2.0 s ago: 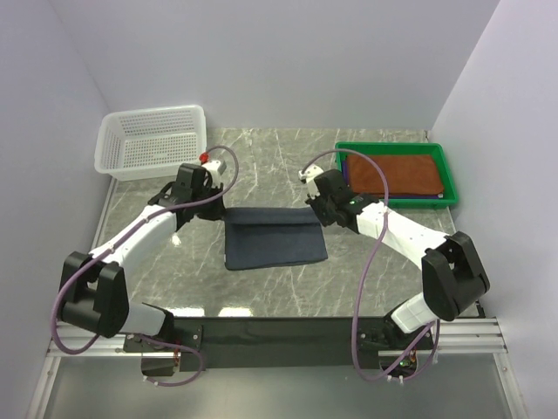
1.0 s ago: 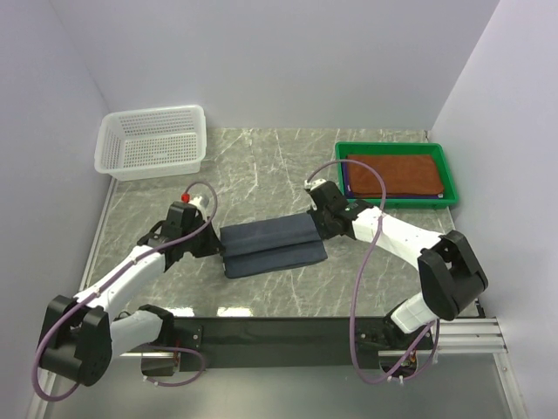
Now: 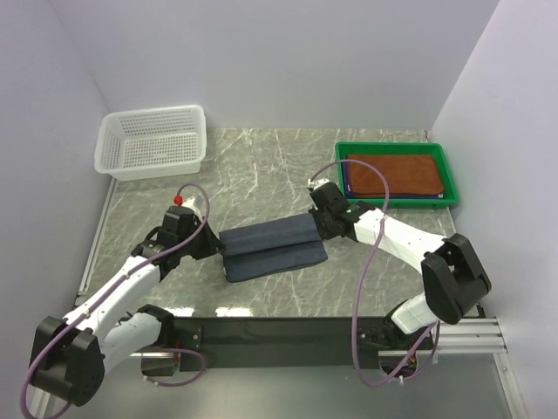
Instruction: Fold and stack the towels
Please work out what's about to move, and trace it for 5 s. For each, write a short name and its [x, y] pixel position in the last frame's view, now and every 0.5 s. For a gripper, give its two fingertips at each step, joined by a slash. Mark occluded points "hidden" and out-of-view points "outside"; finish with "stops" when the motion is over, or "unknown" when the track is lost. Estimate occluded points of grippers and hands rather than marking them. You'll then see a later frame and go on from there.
robot's left gripper: [224, 247]/[224, 247] [224, 260]/[224, 260] [220, 269]/[229, 264] [223, 247]/[239, 241] [244, 258]/[254, 256] [245, 273]/[256, 271] [234, 280]/[241, 278] [213, 265]/[222, 261] [216, 265]/[220, 262] [198, 259]/[214, 249] [272, 236]/[297, 239]
robot's right gripper: [326, 232]/[326, 232] [325, 239]/[325, 239] [320, 251]/[325, 249] [306, 233]/[313, 232] [299, 242]/[305, 241] [302, 258]/[308, 257] [305, 268]/[311, 267] [296, 256]/[301, 256] [304, 263]/[308, 264] [312, 258]/[316, 260] [337, 241]/[360, 249]

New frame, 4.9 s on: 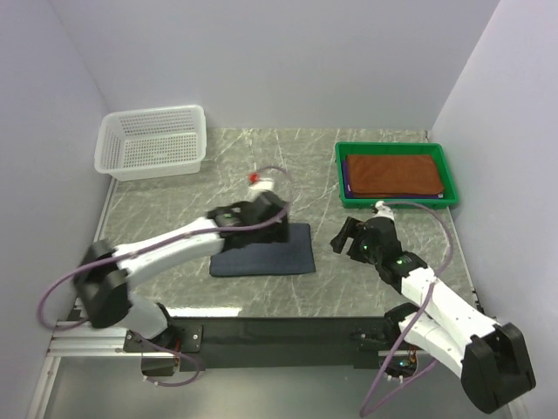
dark blue-grey towel: [262, 250] [262, 250] [263, 251] [263, 252] [264, 252] [267, 253] [274, 245] [291, 213] [347, 157] [360, 160] [371, 158]
robot's left gripper: [260, 232]/[286, 232] [298, 257]/[318, 264] [300, 264]/[312, 268] [301, 268]/[301, 268] [304, 266]/[304, 266] [305, 265]/[305, 265] [299, 255]/[322, 261] [244, 210]/[272, 209] [200, 213]/[227, 211] [201, 215]/[228, 213] [200, 218]/[227, 216]
robot's right gripper: [332, 241]/[354, 249] [349, 239]/[371, 249] [347, 242]/[369, 252] [327, 242]/[345, 253] [307, 239]/[319, 254] [291, 242]/[298, 254] [294, 245]/[294, 245] [310, 200]/[310, 200] [348, 138]/[348, 138] [372, 141]/[372, 141] [384, 133]/[384, 133]

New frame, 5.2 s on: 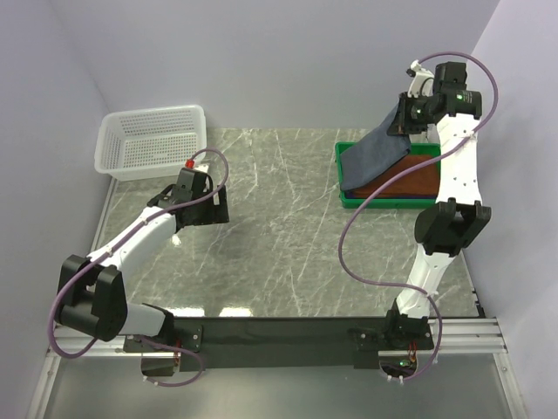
dark blue-grey towel: [376, 156] [379, 157] [382, 163] [384, 169] [385, 170] [387, 171] [388, 171] [391, 171] stops
robot's left gripper: [201, 220]/[228, 217] [202, 221]/[228, 219] [203, 222]/[229, 220] [204, 223]/[229, 221] [203, 223]/[229, 221] [203, 223]/[229, 221] [204, 224]/[229, 222] [204, 224]/[229, 222] [202, 221]/[228, 219] [150, 196]/[182, 186] [107, 234]/[132, 216]
robot's right gripper: [389, 132]/[389, 132] [395, 136]/[395, 136] [400, 157]/[400, 157] [408, 159]/[408, 159] [410, 162]/[410, 162] [416, 165]/[416, 165] [415, 173]/[428, 172] [431, 174]/[449, 176] [443, 169]/[460, 176] [447, 163]/[471, 180] [410, 209]/[436, 218]

